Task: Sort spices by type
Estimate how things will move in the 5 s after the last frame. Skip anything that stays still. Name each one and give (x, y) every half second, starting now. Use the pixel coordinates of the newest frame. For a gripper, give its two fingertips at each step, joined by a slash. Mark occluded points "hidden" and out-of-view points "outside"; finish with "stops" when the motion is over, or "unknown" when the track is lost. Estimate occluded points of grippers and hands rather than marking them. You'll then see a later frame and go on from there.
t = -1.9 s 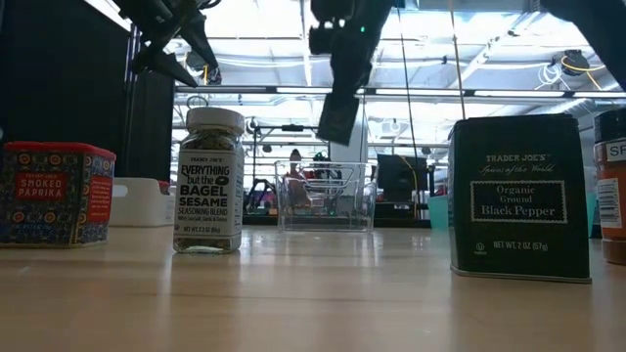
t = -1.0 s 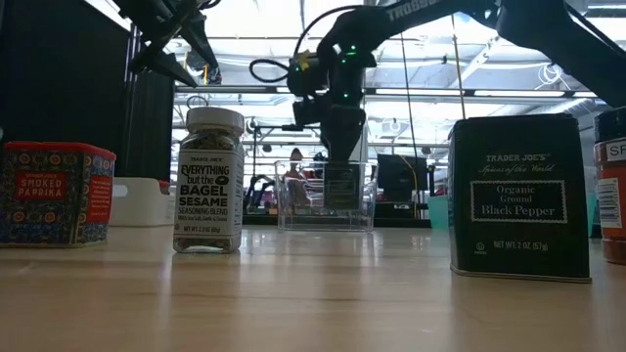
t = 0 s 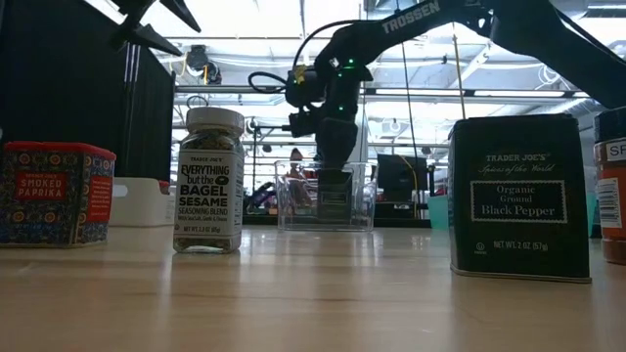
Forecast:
robot's right gripper: (326, 188)/(326, 189) (324, 190)/(324, 190) (327, 178)/(328, 179) (329, 109)/(333, 115) (323, 139)/(324, 140) (339, 173)/(339, 173) (335, 172)/(335, 172) (342, 189)/(342, 189) (328, 187)/(328, 187) (327, 186)/(327, 186) (334, 187)/(334, 187)

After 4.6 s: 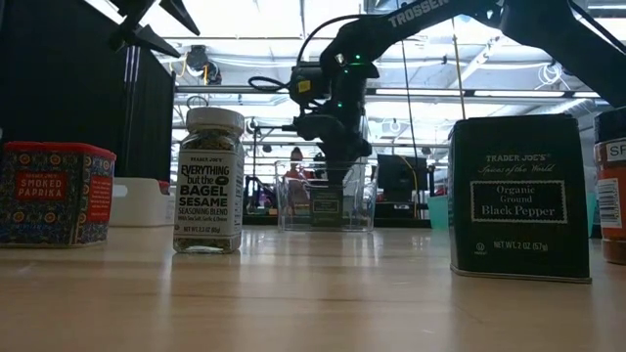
robot's left gripper: (178, 51)/(198, 30) (178, 51)/(198, 30) (179, 51)/(198, 29) (184, 51)/(200, 25) outside outside (245, 22)/outside (250, 62)/(255, 31) (247, 63)/(252, 30) (243, 67)/(250, 19) (239, 98)/(241, 55)
robot's right gripper: (332, 187)/(332, 187) (338, 179)/(338, 179) (351, 69)/(351, 69) outside outside outside stops

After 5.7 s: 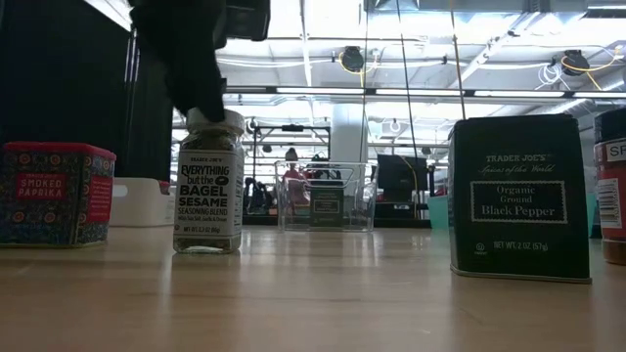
bagel seasoning jar with white lid: (209, 181) (209, 181) (231, 134) (308, 47) hidden hidden hidden hidden hidden hidden hidden
robot's left gripper: (222, 139)/(221, 109) (224, 140)/(224, 118) (222, 119)/(220, 97) (302, 16)/outside outside outside outside outside outside outside outside

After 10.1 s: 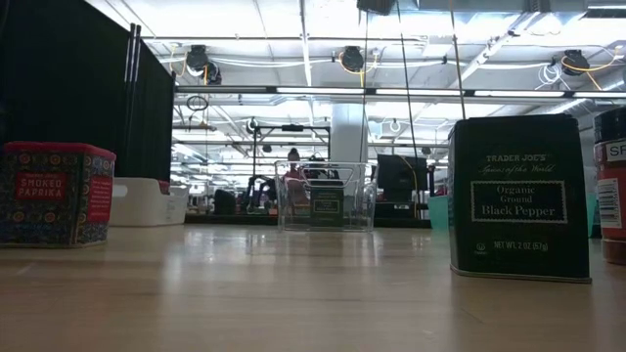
bagel seasoning jar with white lid: (377, 1) (443, 60) hidden hidden hidden hidden hidden hidden hidden hidden hidden
robot's left gripper: outside outside outside outside outside outside outside outside outside (171, 9)/outside (119, 60)/(70, 18)
robot's right gripper: outside (437, 55)/(445, 63) (471, 128)/(488, 134) (477, 153)/(495, 157) (466, 172)/(485, 176) (461, 178)/(490, 184) (459, 170)/(490, 177) (457, 120)/(485, 131) (437, 22)/(448, 48) (445, 27)/(456, 53) (447, 30)/(457, 57)

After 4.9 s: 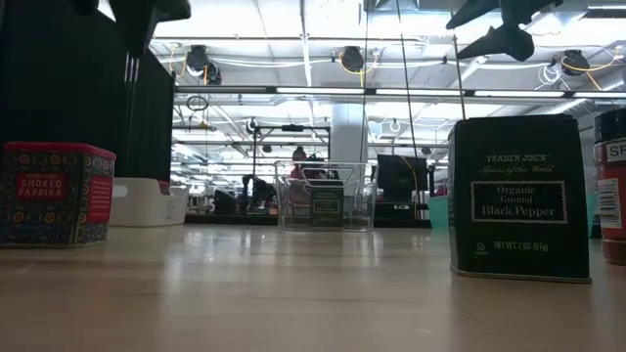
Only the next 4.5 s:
smoked paprika tin with red lid: (56, 195) (56, 195) (58, 194) (63, 193) (62, 196) (62, 196) (62, 196) (68, 184) (88, 157) (153, 84)
robot's left gripper: (133, 46)/(84, 0) (92, 97)/(43, 71) (84, 134)/(33, 111) (89, 140)/(42, 120) (92, 136)/(46, 115) (105, 139)/(62, 119) (91, 151)/(44, 132) (86, 172)/(46, 159) (105, 135)/(93, 115) (173, 56)/(195, 45)
robot's right gripper: (446, 30)/(456, 56) (449, 34)/(460, 61) (448, 34)/(460, 61) (448, 34)/(460, 61) (448, 34)/(460, 62) (445, 38)/(458, 65) (445, 39)/(457, 65) (445, 39)/(457, 65) (445, 39)/(457, 65) (423, 45)/(434, 71)

